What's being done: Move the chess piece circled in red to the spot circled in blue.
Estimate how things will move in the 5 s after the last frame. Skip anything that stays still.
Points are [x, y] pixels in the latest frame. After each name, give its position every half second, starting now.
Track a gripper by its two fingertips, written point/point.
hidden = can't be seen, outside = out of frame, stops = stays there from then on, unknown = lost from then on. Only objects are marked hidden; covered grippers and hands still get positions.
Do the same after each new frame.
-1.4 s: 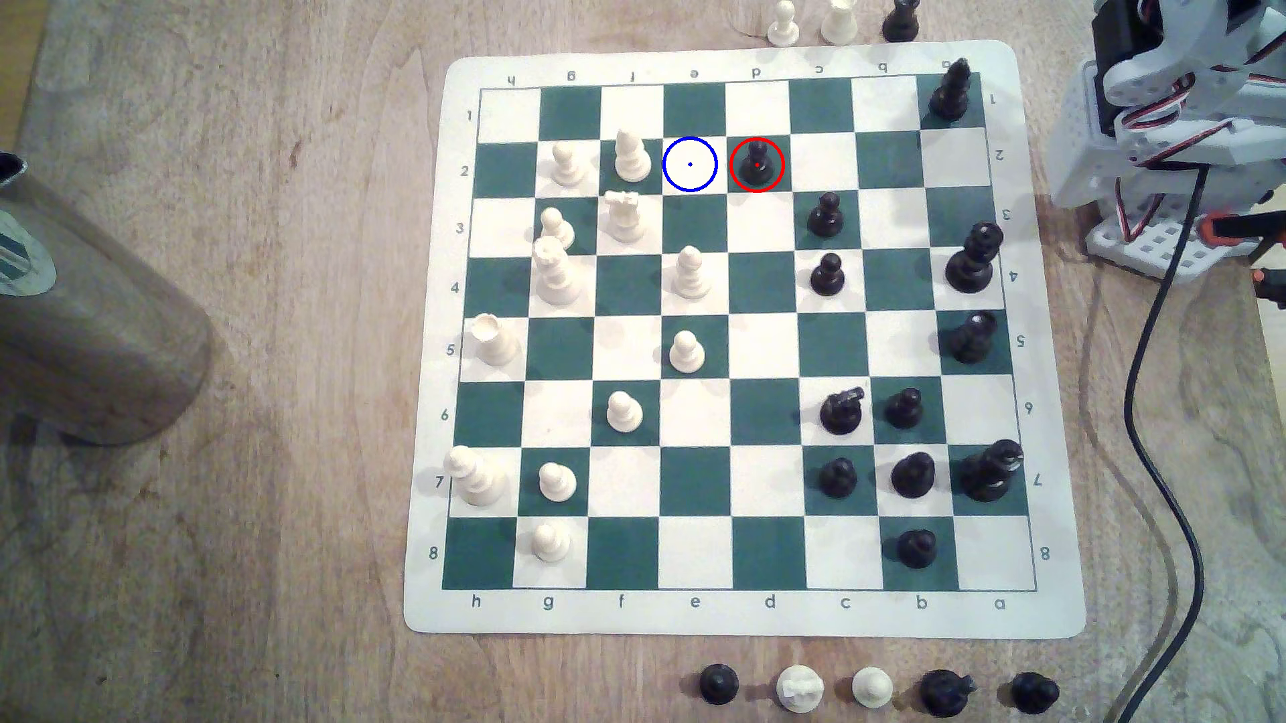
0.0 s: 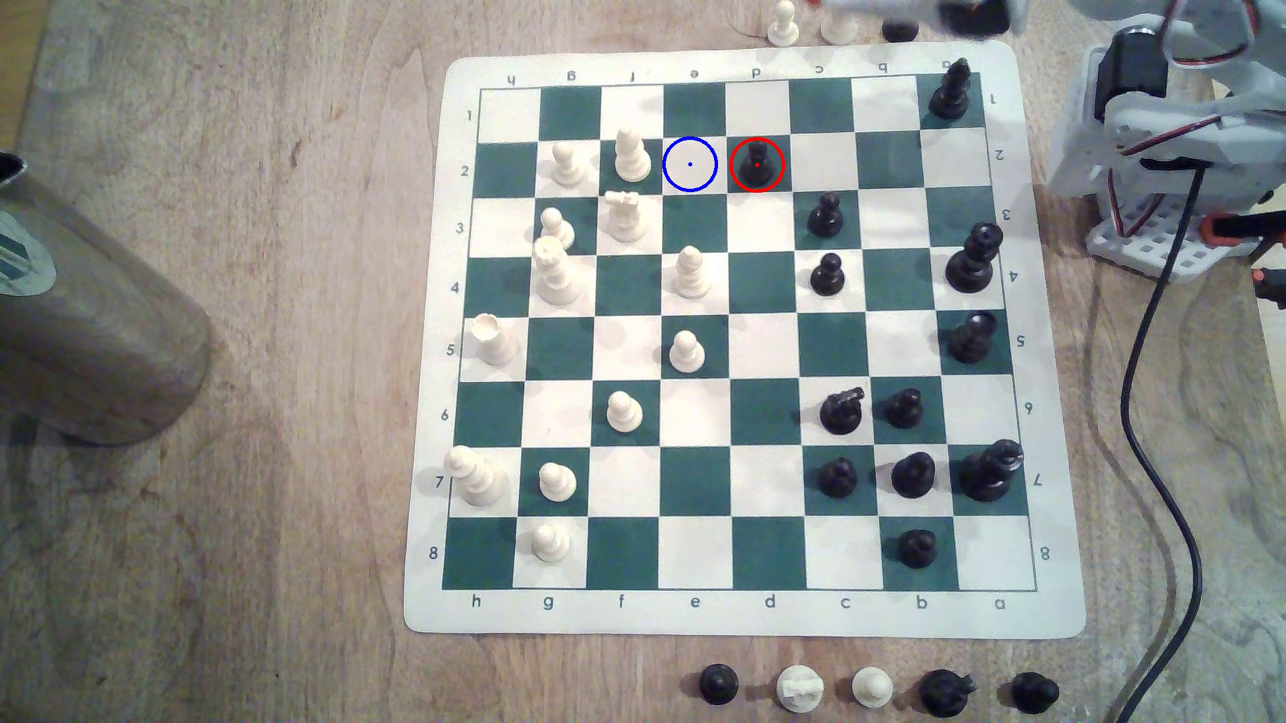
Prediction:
black chess pawn: [758, 163] [758, 163] [758, 163] [758, 163] [758, 163] [758, 163] [758, 163] [758, 163] [756, 163] [733, 138] [717, 135]
gripper: outside [790, 46]/[794, 79] [760, 76]/[756, 100] [746, 108]/[739, 129] [732, 123]/[725, 145] [740, 137]/[733, 158] [742, 148]/[735, 169] [740, 150]/[733, 171] [737, 148]/[734, 157] [730, 123]/[727, 132] [684, 133]/[682, 142]

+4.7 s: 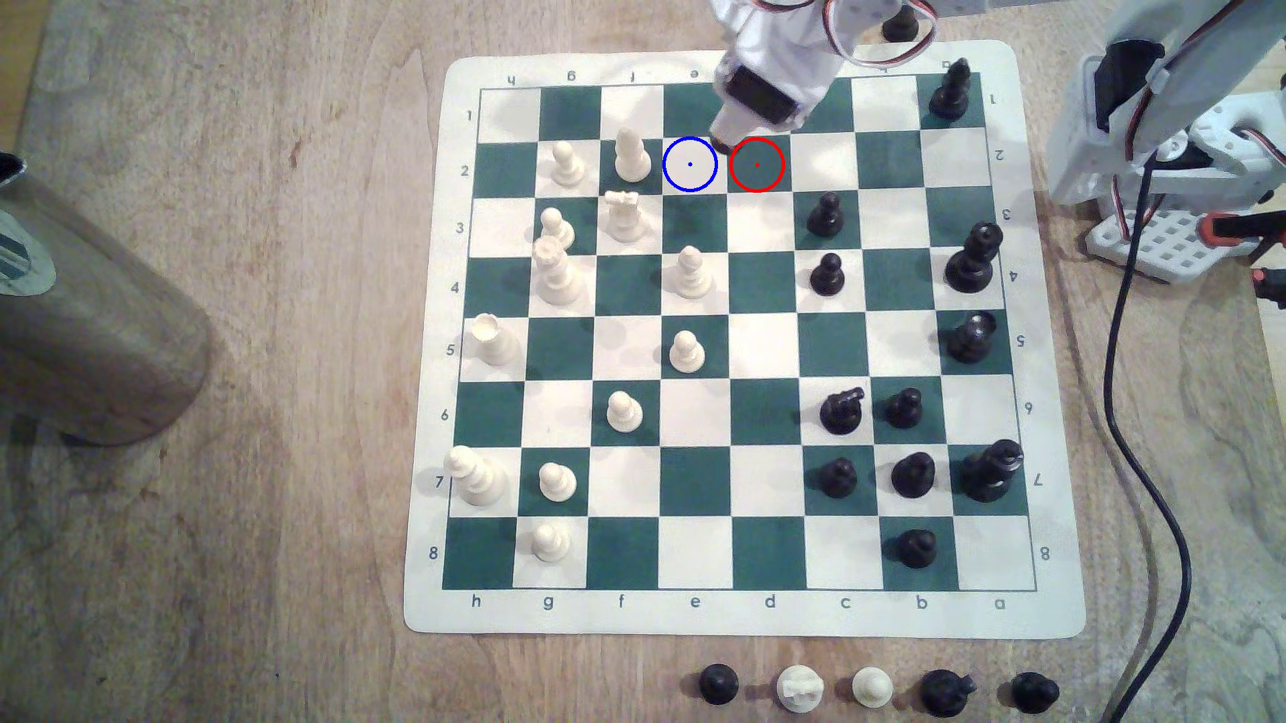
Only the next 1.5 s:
black chess pawn: [723, 129] [713, 139] [703, 149] [693, 159]
gripper: [710, 117]/[708, 126] [675, 138]/[672, 147] stops

